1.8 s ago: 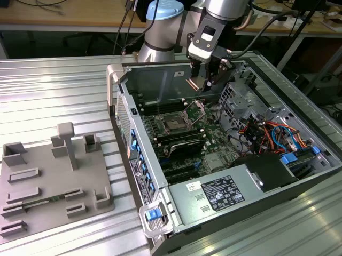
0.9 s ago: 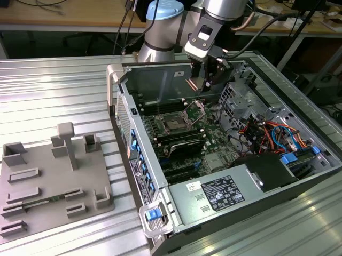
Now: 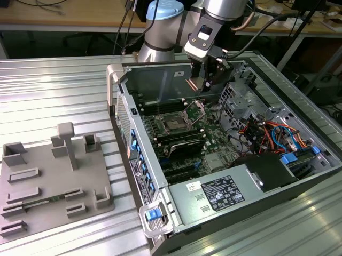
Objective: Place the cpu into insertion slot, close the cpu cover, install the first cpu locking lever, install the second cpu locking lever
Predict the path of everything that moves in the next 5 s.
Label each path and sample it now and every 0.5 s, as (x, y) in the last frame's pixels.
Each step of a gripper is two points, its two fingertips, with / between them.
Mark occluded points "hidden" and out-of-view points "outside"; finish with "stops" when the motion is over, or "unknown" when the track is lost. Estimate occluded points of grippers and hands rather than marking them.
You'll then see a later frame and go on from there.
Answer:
square CPU chip: (197, 84) (196, 84) (196, 84) (196, 85) (195, 86) (195, 86) (193, 87) (189, 90) (186, 92) (182, 95) (181, 99)
gripper: (205, 89)/(195, 77) (205, 89)/(195, 77) (204, 90)/(195, 78) (202, 91)/(194, 79) (202, 92)/(194, 79) (202, 92)/(194, 79) (202, 92)/(194, 79) (200, 95)/(192, 83) (194, 97)/(186, 85) (190, 100)/(183, 88) (188, 103)/(181, 91)

